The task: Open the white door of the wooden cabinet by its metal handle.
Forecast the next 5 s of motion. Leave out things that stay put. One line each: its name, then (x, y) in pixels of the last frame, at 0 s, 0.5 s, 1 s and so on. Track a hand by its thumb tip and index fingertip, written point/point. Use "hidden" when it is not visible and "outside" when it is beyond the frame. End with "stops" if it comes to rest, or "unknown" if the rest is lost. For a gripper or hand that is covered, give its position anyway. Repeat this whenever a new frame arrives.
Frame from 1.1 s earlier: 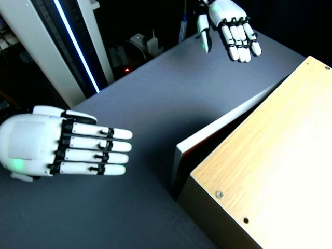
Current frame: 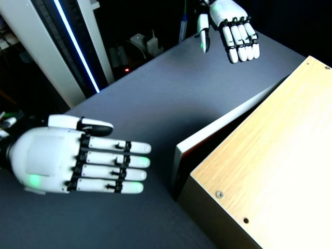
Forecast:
white cabinet door with brown inner face: (222, 135) (222, 135) (222, 135) (221, 135) (219, 131) (216, 126) (212, 118) (211, 115) (211, 108) (210, 103) (211, 96)
left robot hand: (112, 128)/(150, 148) (126, 136)/(165, 166) (133, 139)/(173, 172) (138, 139)/(178, 172) (139, 134)/(181, 163) (138, 128)/(181, 153) (128, 115)/(172, 135) (125, 107)/(168, 118) (122, 93)/(166, 104) (121, 87)/(164, 94) (126, 79)/(168, 81)

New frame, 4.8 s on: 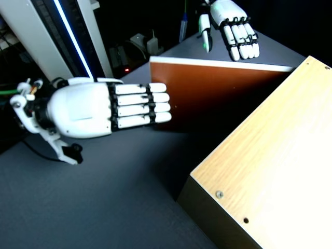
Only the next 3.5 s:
white cabinet door with brown inner face: (210, 100) (212, 92) (216, 84) (221, 78) (226, 75) (228, 74) stops
left robot hand: (123, 83)/(166, 87) (130, 72)/(170, 71) (137, 61)/(173, 56) (146, 47)/(180, 39) (156, 35)/(187, 24) (161, 31)/(190, 20) (153, 48)/(194, 40) (138, 71)/(183, 72)
right robot hand: (208, 52)/(237, 60) (208, 48)/(242, 58) (216, 42)/(250, 53) (222, 36)/(251, 47) (223, 33)/(252, 44) (223, 33)/(253, 43) (222, 30)/(253, 41) (227, 24)/(256, 36)

